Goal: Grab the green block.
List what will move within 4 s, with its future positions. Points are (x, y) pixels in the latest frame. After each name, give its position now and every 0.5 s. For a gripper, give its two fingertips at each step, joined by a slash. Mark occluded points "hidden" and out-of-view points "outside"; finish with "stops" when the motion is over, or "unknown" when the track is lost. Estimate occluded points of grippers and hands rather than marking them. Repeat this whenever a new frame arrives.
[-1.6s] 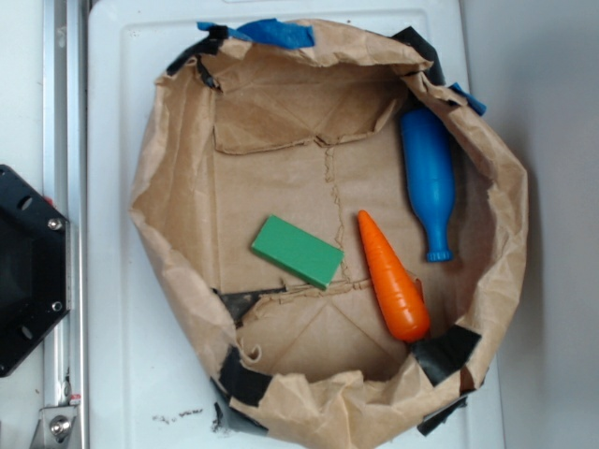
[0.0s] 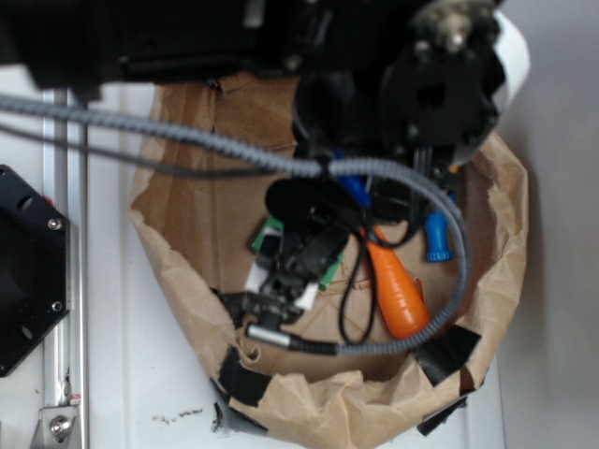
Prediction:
green block: (298, 252) (298, 252) (298, 252) (298, 252) (298, 246) (298, 239) hidden hidden hidden
orange toy carrot: (395, 281) (395, 281) (395, 281) (395, 281) (395, 281) (394, 281) (388, 284) (369, 290) (370, 291)
blue plastic bottle: (429, 180) (429, 180) (429, 180) (429, 180) (429, 180) (428, 180) (422, 181) (403, 177) (403, 175)
robot's right gripper: (307, 154)/(283, 256) (278, 155)/(242, 231) (288, 160)/(254, 237) (316, 168)/(285, 244) (329, 179)/(299, 250) (328, 178)/(300, 250) (325, 181)/(301, 253) (325, 192)/(308, 248) (314, 201)/(300, 241)

